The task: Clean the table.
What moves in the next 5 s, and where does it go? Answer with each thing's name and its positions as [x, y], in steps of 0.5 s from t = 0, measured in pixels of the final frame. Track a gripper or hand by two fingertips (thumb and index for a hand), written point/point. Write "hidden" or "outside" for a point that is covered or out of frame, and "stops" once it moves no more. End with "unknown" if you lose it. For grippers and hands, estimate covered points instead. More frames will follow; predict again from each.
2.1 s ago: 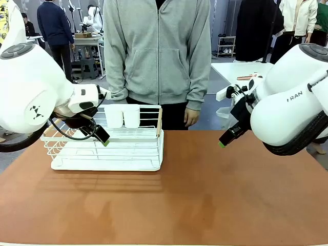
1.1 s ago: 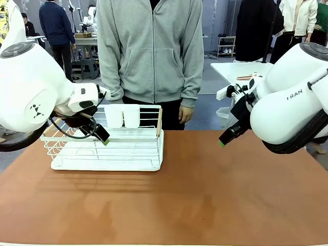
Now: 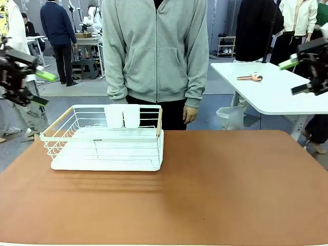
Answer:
pink lint roller: [251, 77] [251, 77] [251, 77] [251, 77] [251, 77] [251, 77] [251, 77] [255, 76] [242, 65] [204, 73] [206, 79]
hand on the left: [124, 117]/[120, 124] [124, 117]/[120, 124] [122, 117]/[118, 124] [132, 119]/[128, 125] [141, 120]/[138, 126] [155, 121]/[152, 127] [180, 111]/[177, 116] [182, 110]/[179, 116] [178, 110]/[175, 115] [145, 114]/[142, 120] [126, 116]/[122, 123]
hand on the right: [183, 119]/[184, 124] [182, 118]/[183, 122] [181, 117]/[182, 122] [198, 99]/[200, 103] [215, 81]/[218, 85] [233, 66]/[236, 69] [246, 76]/[251, 77] [248, 74]/[255, 76] [246, 59]/[250, 59] [212, 68]/[206, 76] [218, 75]/[209, 82]
robot's left gripper: [57, 82]/[51, 103] [19, 66]/[18, 94] [10, 69]/[11, 97] stops
robot's right gripper: [289, 92]/[278, 69] outside outside outside stops

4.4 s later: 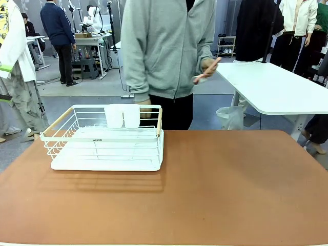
pink lint roller: [206, 72] [196, 77] [242, 87] [273, 94] [271, 94] [268, 92] [267, 92] [266, 91] [265, 91] [267, 92] [268, 93]
hand on the left: [151, 113]/[148, 119] [124, 116]/[120, 122] [134, 117]/[130, 124] [141, 118]/[138, 125] [141, 118]/[137, 124] [139, 118]/[135, 124] [135, 118]/[131, 124] [132, 118]/[128, 124] stops
hand on the right: [213, 66]/[207, 75] [209, 73]/[200, 80] [255, 81]/[244, 90] [286, 87]/[272, 97] [284, 87]/[271, 97] [281, 86]/[268, 96] [280, 85]/[266, 96] [278, 84]/[264, 95] [278, 84]/[264, 96] [280, 85]/[266, 96] [281, 87]/[268, 97]
robot's right gripper: outside outside outside outside outside outside outside [320, 94]/[307, 65] [303, 94]/[291, 66] [297, 92]/[287, 64] [293, 96]/[284, 68]

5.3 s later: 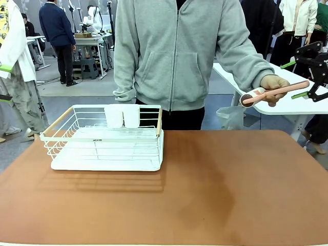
white wire dish rack: [106, 139] [106, 139] [106, 139] [106, 139] [106, 139] [106, 139] [106, 139] [106, 139] [106, 139] [111, 126] [145, 89]
hand on the left: [131, 118]/[127, 124] [131, 118]/[127, 124] [130, 118]/[126, 124] [129, 118]/[125, 125] [128, 119]/[124, 125] [118, 120]/[114, 126] [108, 121]/[105, 127] [71, 117]/[68, 125] [72, 116]/[68, 127] [82, 111]/[75, 119] [109, 84]/[103, 93]
hand on the right: [282, 88]/[269, 98] [281, 86]/[268, 97] [279, 85]/[267, 95] [247, 105]/[244, 111] [214, 125]/[222, 127] [199, 125]/[204, 128] [184, 126]/[187, 129] [177, 126]/[178, 130] [162, 124]/[165, 138] [161, 114]/[168, 126] [186, 84]/[193, 91]
robot's right gripper: [289, 94]/[281, 73] [286, 89]/[282, 77] [284, 87]/[282, 81] stops

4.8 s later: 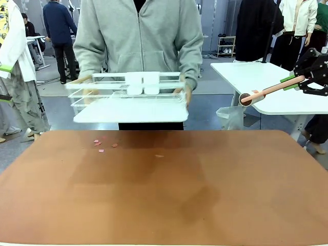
pink lint roller: [266, 92] [266, 92] [266, 92] [266, 92] [259, 99] [242, 107] [230, 113] [225, 114] [194, 126] [172, 133] [163, 133]
white wire dish rack: [129, 98] [158, 82] [174, 76] [169, 75] [159, 71] [154, 68] [154, 66] [159, 66] [160, 68] stops
hand on the left: [97, 92]/[91, 101] [121, 78]/[116, 86] [137, 73]/[131, 78] [135, 72]/[128, 77] [127, 68]/[121, 73] [123, 65]/[117, 70] [124, 63]/[117, 68] [129, 62]/[123, 67] [130, 64]/[124, 69] stops
hand on the right: [175, 92]/[182, 103] [197, 78]/[203, 83] [209, 74]/[215, 79] [203, 76]/[210, 81] [193, 72]/[200, 76] [186, 68]/[192, 72] [184, 66]/[190, 70] [190, 66]/[196, 71] stops
robot's right gripper: [284, 88]/[282, 82] [284, 88]/[282, 82] [284, 88]/[282, 82] [284, 88]/[282, 82] [277, 91]/[273, 86] [250, 103]/[247, 99] [246, 105]/[243, 101] [238, 106]/[235, 102] [201, 121]/[199, 117] [185, 124]/[182, 121] [186, 126]/[183, 122]

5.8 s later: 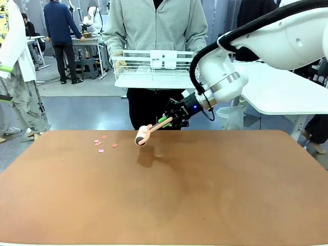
pink lint roller: [149, 132] [143, 134] [137, 136] [132, 137] [129, 138] [125, 138] [115, 138] [106, 138] [98, 138] [93, 138] [90, 131]
red paper scrap: [104, 137] [104, 137] [104, 137] [104, 137] [104, 137] [104, 137] [104, 137] hidden [96, 132] [95, 131] [91, 124]
red paper scrap: [98, 144] [98, 144] [98, 144] [98, 144] [98, 144] [98, 144] [98, 144] hidden hidden [90, 136] [87, 130]
pink paper scrap: [96, 141] [96, 141] [96, 141] [96, 141] [96, 141] [96, 141] [96, 141] hidden hidden [90, 135] [87, 129]
pink paper scrap: [101, 151] [101, 151] [101, 151] [101, 151] [101, 151] [101, 151] [101, 151] [94, 147] [86, 143] [81, 144] [79, 138]
robot's right gripper: [162, 126]/[159, 122] [149, 132]/[146, 128] [144, 132]/[141, 128] [145, 132]/[142, 128] [144, 132]/[141, 128] [138, 133]/[135, 129] [127, 132]/[123, 129] [117, 133]/[114, 129] [109, 135]/[106, 131] [104, 136]/[101, 133] [100, 136]/[97, 132]

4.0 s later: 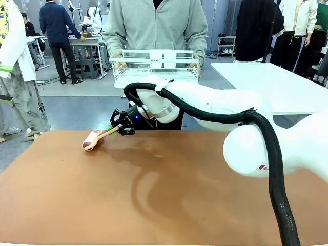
pink lint roller: [98, 138] [93, 138] [90, 131] [90, 123] [103, 117] [125, 117] [161, 117] [189, 117] [189, 118] [231, 113] [248, 112]
white wire dish rack: [155, 70] [155, 71] [155, 72] [155, 72] [159, 72] [165, 72] [166, 73] [167, 74] [170, 75] [175, 77] [172, 80]
red paper scrap: [96, 132] [95, 131] [91, 124] [89, 115] [101, 109] [123, 110] [156, 110] [182, 110] [181, 111] [219, 106] [235, 106]
red paper scrap: hidden [90, 136] [87, 130] [86, 122] [98, 116] [121, 117] [155, 118] [183, 119] [182, 120] [225, 115] [241, 115]
pink paper scrap: hidden [90, 135] [87, 129] [85, 120] [97, 115] [120, 116] [154, 117] [182, 118] [181, 119] [223, 115] [240, 114]
pink paper scrap: [86, 143] [81, 144] [79, 138] [78, 131] [92, 126] [116, 127] [154, 130] [183, 133] [183, 134] [230, 130] [248, 130]
hand on the left: [126, 65]/[119, 71] [126, 67]/[119, 72] [126, 68]/[119, 73] [126, 68]/[119, 74] [129, 68]/[122, 74] [134, 68]/[128, 74] [135, 69]/[128, 75] [136, 70]/[129, 76] [138, 71]/[131, 77] [141, 72]/[135, 77] [139, 75]/[132, 80]
hand on the right: [190, 66]/[196, 72] [189, 68]/[196, 74] [189, 69]/[196, 75] [189, 70]/[196, 75] [193, 69]/[199, 74] [200, 67]/[205, 73] [200, 69]/[206, 75] [201, 71]/[207, 76] [203, 73]/[209, 79] [207, 76]/[214, 81] [205, 77]/[212, 82]
robot's right gripper: [109, 135]/[106, 131] [104, 136]/[101, 133] [100, 136]/[97, 132] [101, 119]/[99, 116] [112, 110]/[108, 107] [134, 112]/[130, 109] [166, 113]/[161, 110] [201, 106]/[196, 104] [200, 106]/[195, 104] [234, 99]/[228, 98] [272, 92]/[266, 92]

